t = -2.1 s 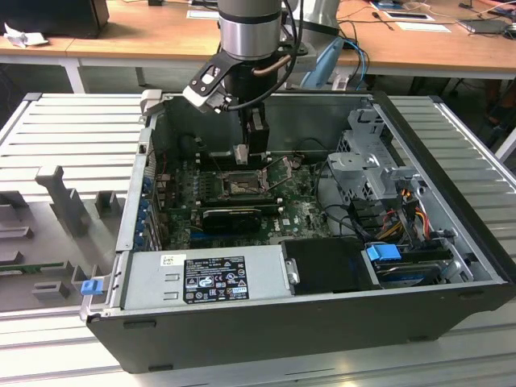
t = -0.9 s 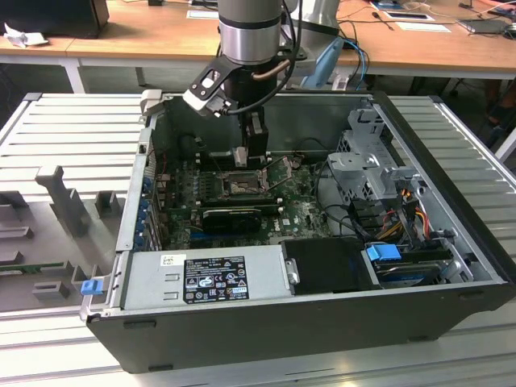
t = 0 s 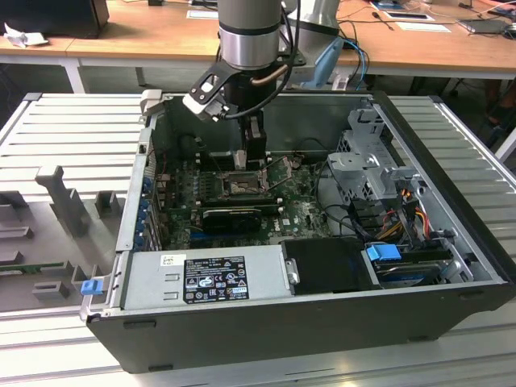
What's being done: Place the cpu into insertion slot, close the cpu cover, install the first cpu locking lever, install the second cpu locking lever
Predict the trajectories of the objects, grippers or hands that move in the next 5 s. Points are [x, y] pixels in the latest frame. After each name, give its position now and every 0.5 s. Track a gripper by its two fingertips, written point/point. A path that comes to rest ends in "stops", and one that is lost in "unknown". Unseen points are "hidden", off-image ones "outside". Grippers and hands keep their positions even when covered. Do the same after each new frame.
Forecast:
silver cpu chip: [244, 160] [244, 164] [244, 167] [244, 169] [243, 172] [242, 176] [242, 179] stops
gripper: [254, 180]/[250, 162] [254, 185]/[249, 168] [253, 187]/[249, 170] [252, 189]/[248, 171] [250, 193]/[246, 176] [248, 196]/[246, 179] [248, 200]/[245, 183] [247, 201]/[244, 184] stops

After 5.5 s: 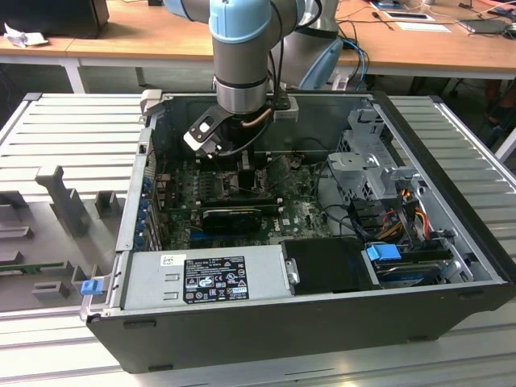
gripper: [247, 204]/[244, 184] [247, 198]/[245, 182] [247, 192]/[246, 186] [246, 188]/[246, 188] [246, 188]/[246, 188] [246, 188]/[246, 188] [246, 188]/[246, 187] [246, 187]/[246, 187] [249, 188]/[249, 188] stops

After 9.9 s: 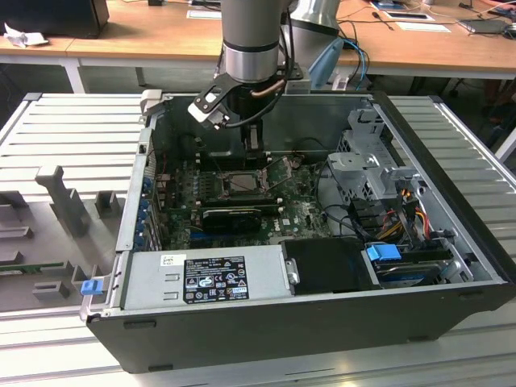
gripper: [252, 176]/[252, 175] [253, 174]/[253, 174] [257, 174]/[257, 174] [259, 174]/[259, 174] [261, 174]/[261, 174] [263, 174]/[263, 174] [265, 174]/[265, 173] [268, 174]/[268, 173] [271, 173]/[271, 173] [273, 173]/[273, 173] [275, 173]/[275, 173]

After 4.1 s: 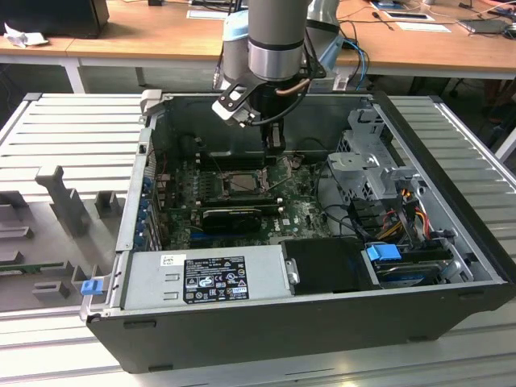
gripper: [271, 173]/[271, 173] [273, 173]/[273, 173] [276, 173]/[276, 173] [280, 173]/[280, 173] [282, 171]/[282, 170] [287, 170]/[287, 170] [292, 170]/[292, 170] [297, 170]/[297, 169] [301, 170]/[301, 170] [304, 172]/[304, 172] [303, 176]/[303, 175]

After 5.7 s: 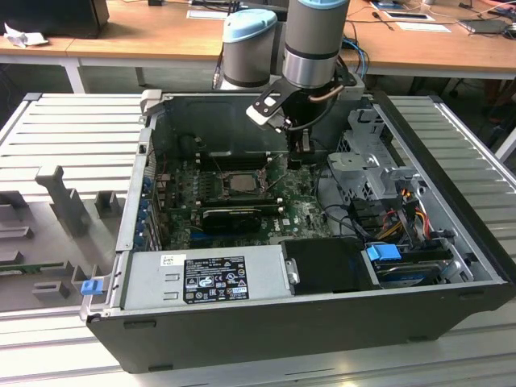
gripper: [297, 176]/[297, 176] [295, 176]/[295, 176] [291, 176]/[291, 176] [287, 176]/[287, 176] [287, 176]/[287, 176] [286, 176]/[286, 176] [286, 176]/[286, 176] [284, 176]/[284, 176] stops

